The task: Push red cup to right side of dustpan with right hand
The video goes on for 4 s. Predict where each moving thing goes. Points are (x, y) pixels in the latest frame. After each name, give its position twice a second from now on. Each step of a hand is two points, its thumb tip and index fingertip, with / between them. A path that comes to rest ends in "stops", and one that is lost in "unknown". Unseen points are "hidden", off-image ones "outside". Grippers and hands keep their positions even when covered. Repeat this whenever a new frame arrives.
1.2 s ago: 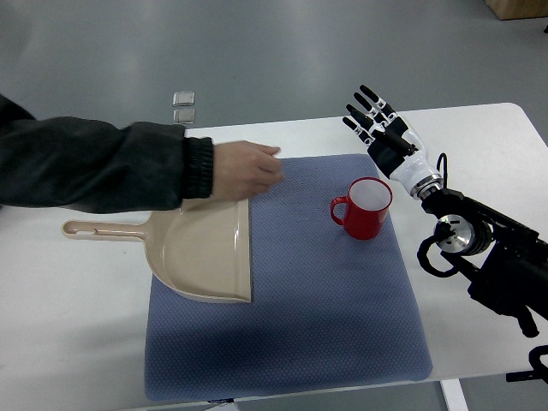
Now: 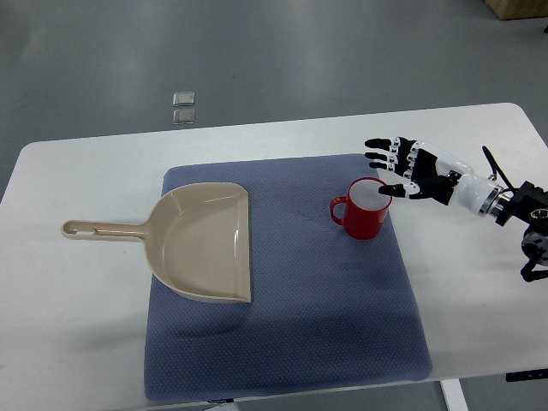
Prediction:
red cup: (365, 208) (365, 208) (365, 208) (356, 208) (347, 209) (338, 212) (312, 220) (282, 231) (278, 230)
right robot hand: (379, 190)/(366, 143) (380, 206)/(367, 160) (372, 217)/(361, 171) (361, 221)/(352, 175) (348, 223)/(341, 178) (331, 223)/(325, 179) (302, 230)/(298, 184) (273, 241)/(267, 193) (271, 231)/(266, 185)

